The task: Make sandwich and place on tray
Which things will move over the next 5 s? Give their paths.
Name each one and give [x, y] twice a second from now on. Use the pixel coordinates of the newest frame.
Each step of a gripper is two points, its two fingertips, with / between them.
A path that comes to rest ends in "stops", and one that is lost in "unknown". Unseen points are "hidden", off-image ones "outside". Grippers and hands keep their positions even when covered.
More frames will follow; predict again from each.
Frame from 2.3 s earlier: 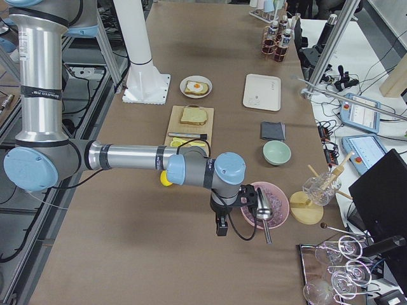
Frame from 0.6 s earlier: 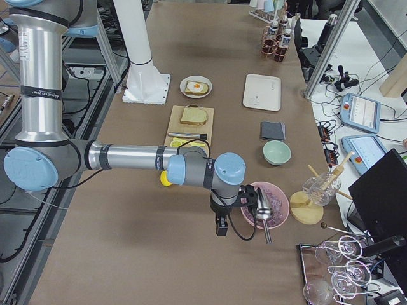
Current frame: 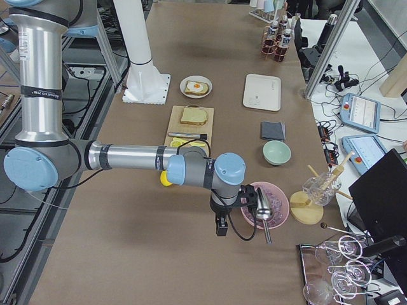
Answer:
plain bread slice: [194, 116] [194, 116] [194, 116] [194, 116] [194, 116] [194, 116] [194, 116] [194, 116] [194, 116] [197, 112] [200, 107]
robot's left gripper: outside outside outside [244, 4]/[238, 8] [238, 21]/[234, 25] [228, 39]/[224, 43] [224, 46]/[220, 50] stops
robot's right gripper: [217, 209]/[219, 232] [217, 209]/[219, 232] [219, 205]/[222, 228] [226, 178]/[231, 200] [233, 143]/[235, 161] [227, 123]/[226, 139] [210, 116]/[209, 130] [201, 116]/[199, 129] [199, 120]/[198, 125] [198, 121]/[198, 124] [201, 118]/[201, 120]

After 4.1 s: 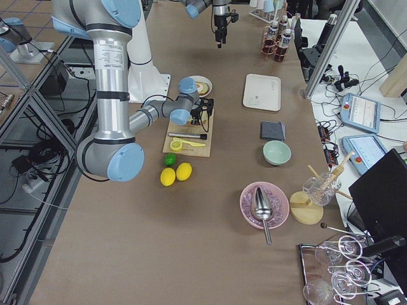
plain bread slice: [194, 116] [197, 111] [201, 106] [204, 101] [200, 93] [196, 84] stops
robot's left gripper: [224, 46]/[220, 50] [224, 46]/[220, 50] [224, 46]/[220, 50] [224, 46]/[220, 50] [224, 46]/[220, 50] [224, 46]/[220, 50] [224, 47]/[220, 50] [224, 47]/[220, 50] [224, 47]/[220, 50] [222, 48]/[218, 52] [214, 56]/[210, 60]
robot's right gripper: [199, 120]/[198, 125] [198, 121]/[198, 123] [202, 117]/[202, 118] [208, 103]/[207, 104] [203, 87]/[203, 88] [200, 84]/[200, 85] [201, 87]/[201, 88] [199, 88]/[199, 89] [201, 85]/[201, 91] [210, 80]/[208, 92] [228, 98]/[228, 110]

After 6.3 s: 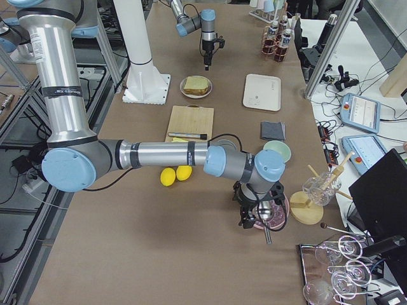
plain bread slice: [196, 84] [196, 84] [196, 84] [196, 84] [204, 82] [215, 79] [225, 76] [239, 76] [254, 78] [266, 80] [265, 83]
round white plate: [196, 87] [196, 87] [196, 87] [196, 87] [203, 85] [214, 82] [224, 80] [238, 80] [253, 81] [264, 83] [264, 86]
bread slice with fried egg: [196, 88] [196, 88] [196, 88] [196, 88] [204, 86] [214, 83] [225, 80] [238, 80] [254, 82] [265, 84] [264, 87]
robot's left gripper: [210, 66]/[208, 71] [207, 71]/[204, 75] [202, 75]/[200, 78] [200, 79]/[198, 80] [199, 80]/[199, 80] [201, 79]/[201, 79] [216, 73]/[216, 73] [242, 69]/[242, 69] [258, 70]/[258, 70] [263, 74]/[263, 74] [263, 77]/[263, 77]
robot's right gripper: [238, 196]/[245, 218] [231, 210]/[237, 233] [230, 211]/[236, 235] [230, 212]/[236, 235] [230, 212]/[236, 235] [230, 212]/[236, 236] [230, 214]/[235, 237] stops

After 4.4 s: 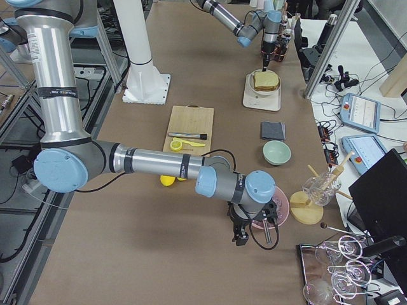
robot's left gripper: [263, 73]/[263, 73] [263, 77]/[263, 77] [263, 77]/[263, 78] [262, 68]/[262, 72] [249, 51]/[249, 55] [243, 27]/[242, 32] outside/[239, 5] outside outside stops
robot's right gripper: [230, 216]/[235, 240] [229, 216]/[234, 240] [228, 217]/[233, 241] [228, 218]/[233, 242] [229, 217]/[234, 241] [229, 217]/[234, 240] [228, 217]/[233, 241] [227, 218]/[232, 241] [229, 217]/[235, 240] [232, 205]/[233, 228] [228, 203]/[227, 226]

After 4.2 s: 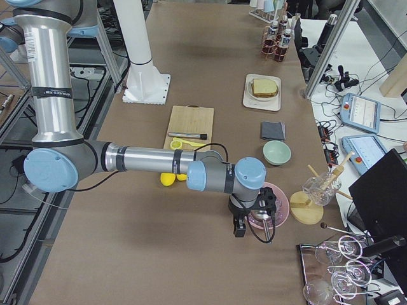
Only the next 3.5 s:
robot's right gripper: [234, 212]/[237, 236] [229, 203]/[229, 226] stops

